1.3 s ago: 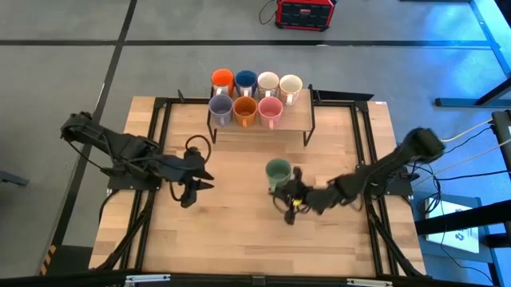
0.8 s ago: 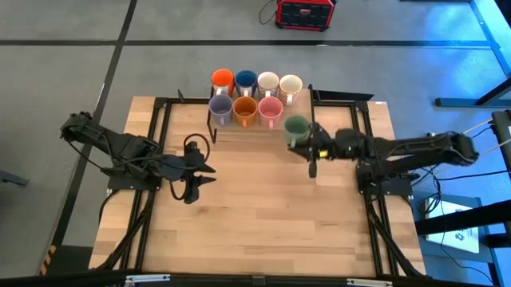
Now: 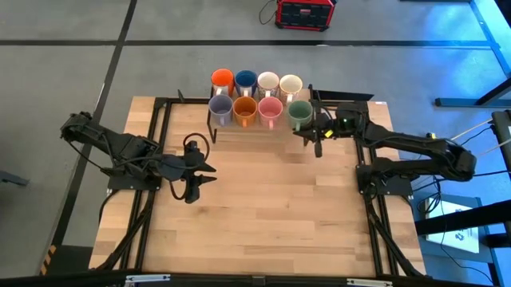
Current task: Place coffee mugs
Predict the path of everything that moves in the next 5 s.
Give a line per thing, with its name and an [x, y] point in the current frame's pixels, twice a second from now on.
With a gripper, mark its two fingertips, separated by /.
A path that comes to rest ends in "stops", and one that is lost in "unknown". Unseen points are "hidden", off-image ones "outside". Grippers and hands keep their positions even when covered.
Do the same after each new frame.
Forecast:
robot's left gripper: [216, 171]/[217, 178] [218, 171]/[218, 178] [218, 171]/[218, 178] [218, 171]/[218, 178] [226, 170]/[225, 171] [212, 167]/[212, 168] [208, 166]/[208, 167] [204, 166]/[204, 166] stops
robot's right gripper: [293, 132]/[293, 132] [290, 131]/[290, 130] [291, 134]/[292, 128] [301, 135]/[303, 129] [306, 144]/[306, 142] [315, 150]/[315, 149] [319, 153]/[319, 153] [320, 156]/[320, 156] [323, 160]/[322, 159] [321, 166]/[321, 166] [321, 166]/[321, 166]

